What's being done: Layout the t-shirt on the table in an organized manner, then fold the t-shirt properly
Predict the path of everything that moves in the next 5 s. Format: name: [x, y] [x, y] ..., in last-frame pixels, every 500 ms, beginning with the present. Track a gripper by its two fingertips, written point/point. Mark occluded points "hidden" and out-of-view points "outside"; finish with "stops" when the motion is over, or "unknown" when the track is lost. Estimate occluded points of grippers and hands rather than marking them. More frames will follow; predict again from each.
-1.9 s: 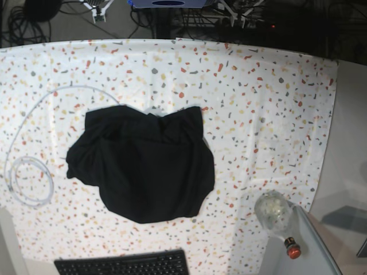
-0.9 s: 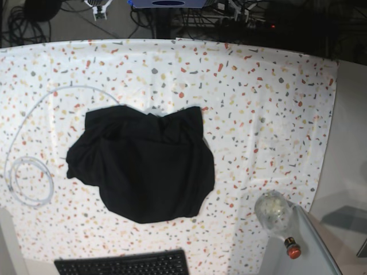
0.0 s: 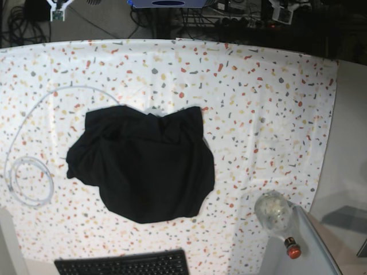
black t-shirt: [146, 161] [146, 161] [146, 161] [153, 163] [159, 166] [165, 168] [159, 173] [156, 175] [159, 172] stops
robot's left gripper: [266, 19]/[265, 19] [260, 113]/[260, 113] [234, 145]/[217, 154] [212, 164]/[195, 173] [219, 163]/[218, 163] [225, 224]/[224, 224] outside outside outside [166, 158]/[166, 158] [263, 104]/[263, 104]
robot's right gripper: [68, 3]/[68, 3] [23, 97]/[23, 96] [45, 155]/[38, 155] [48, 163]/[40, 163] [51, 151]/[43, 151] [81, 149]/[73, 151] [49, 144]/[41, 143] [60, 140]/[52, 140] [75, 129]/[67, 130] [64, 137]/[56, 138] [120, 131]/[105, 134]

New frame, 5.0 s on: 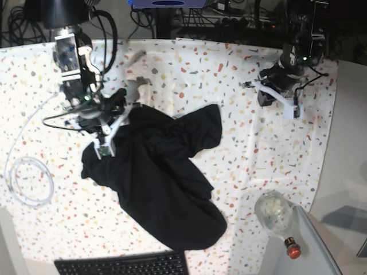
black t-shirt: [159, 172] [160, 170] [160, 168] [161, 166] [165, 163] [182, 153] [199, 144] [199, 144] [207, 141] [192, 142] [165, 141]
coiled white cable: [39, 158] [40, 158] [41, 158] [41, 158] [43, 158] [50, 158] [56, 158] stops
robot's left gripper: [263, 104]/[263, 104] [289, 105]/[289, 105] [344, 117]/[344, 117] [340, 108]/[335, 112] [340, 105]/[329, 113] outside/[360, 117] [345, 114]/[334, 121] [240, 103]/[240, 103] [269, 91]/[269, 91] [312, 111]/[311, 111] [203, 122]/[203, 122]
robot's right gripper: [120, 131]/[105, 134] [124, 128]/[113, 129] [193, 86]/[193, 86] [149, 120]/[124, 125] [150, 115]/[131, 120] [216, 85]/[216, 85] [231, 118]/[214, 141] [145, 201]/[126, 208] [146, 183]/[127, 187] [109, 189]/[108, 189] [85, 187]/[84, 187]

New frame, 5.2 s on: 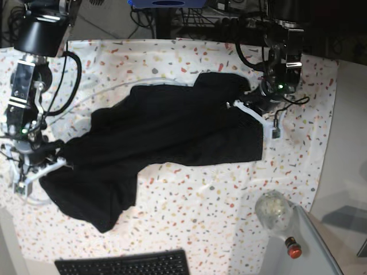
black t-shirt: [156, 139] [164, 133] [167, 131] [173, 129] [177, 130] [181, 131] stops
coiled white cable: [57, 156] [57, 156] [57, 155] [57, 154] [57, 153] [58, 153] [57, 154] [42, 161] [27, 166] [29, 167] [31, 170]
robot's left gripper: [250, 116]/[249, 116] [308, 135]/[308, 135] [235, 119]/[235, 119] [273, 123]/[273, 123] [286, 147]/[286, 147] [291, 119]/[291, 119] [302, 123]/[302, 123] [302, 122]/[302, 122] [304, 134]/[303, 134] [303, 129]/[303, 129] [302, 124]/[302, 124]
robot's right gripper: [45, 180]/[44, 180] [106, 142]/[87, 143] [39, 176]/[22, 170] [46, 159]/[29, 153] [50, 151]/[32, 145] [38, 146]/[23, 141] [30, 137]/[29, 137] outside outside outside [49, 186]/[49, 186]

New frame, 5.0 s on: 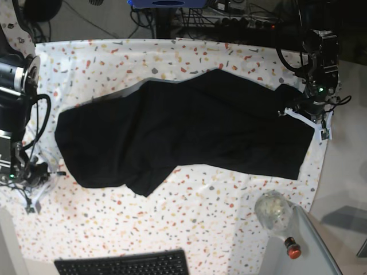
black t-shirt: [183, 131] [183, 131] [183, 131] [183, 131] [183, 131] [183, 131] [183, 131] [183, 131] [183, 131] [183, 131] [176, 128]
coiled white cable: [30, 170] [31, 170] [26, 167] [23, 165] [23, 168] [17, 169] [13, 170] stops
robot's left gripper: [303, 124]/[302, 124] [302, 120]/[302, 120] [302, 116]/[302, 116] [310, 114]/[310, 114] [313, 115]/[313, 115] [314, 117]/[314, 117] [314, 112]/[313, 112] [327, 97]/[327, 97] [333, 87]/[312, 101] [304, 109]/[282, 122] [282, 111]/[281, 111]
robot's right gripper: [47, 188]/[47, 188] [59, 177]/[59, 177] [19, 161]/[19, 161] [14, 177]/[13, 177] [59, 161]/[59, 160] outside [4, 154]/[4, 154] [54, 137]/[39, 138] [73, 117]/[53, 121] [79, 125]/[59, 128] [74, 118]/[67, 119]

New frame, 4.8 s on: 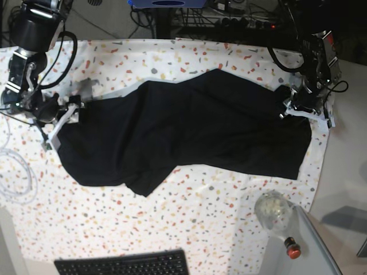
black t-shirt: [183, 131] [162, 121] [160, 131] [158, 141] [157, 143] [152, 138] [145, 137] [140, 137] [135, 154] [121, 194] [114, 207]
robot's left gripper: [291, 116]/[284, 120] [283, 131]/[282, 131] [241, 193]/[240, 194] [274, 175]/[245, 187] [283, 105]/[253, 111] [276, 118]/[246, 125] [258, 153]/[225, 150] [245, 156]/[222, 151] [239, 145]/[237, 144] [260, 231]/[258, 231] [238, 271]/[236, 271]
robot's right gripper: [84, 123]/[65, 125] [34, 121]/[33, 121] [47, 203]/[46, 203] [34, 160]/[7, 163] [90, 123]/[65, 128] [78, 119]/[78, 119] [74, 121]/[73, 121] [73, 122]/[73, 122] [67, 129]/[66, 129] [13, 198]/[13, 198] outside

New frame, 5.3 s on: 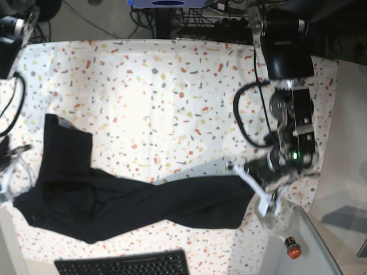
black t-shirt: [115, 196] [130, 183] [145, 170] [148, 168] [149, 167] [148, 164] [147, 156] [147, 150] stops
robot's left gripper: [247, 183]/[245, 183] [259, 97]/[258, 97] [275, 110]/[273, 110] [279, 119]/[278, 119] [279, 113]/[278, 113] [282, 115]/[281, 115] [286, 119]/[284, 119] stops
robot's right gripper: [12, 174]/[12, 174] [62, 161]/[62, 161] [47, 158]/[46, 158] [90, 209]/[66, 210] [86, 188]/[74, 189] [67, 185]/[66, 185] [69, 139]/[68, 139] [73, 118]/[61, 120] [63, 159]/[42, 160] [79, 144]/[59, 144] [59, 142]/[58, 142]

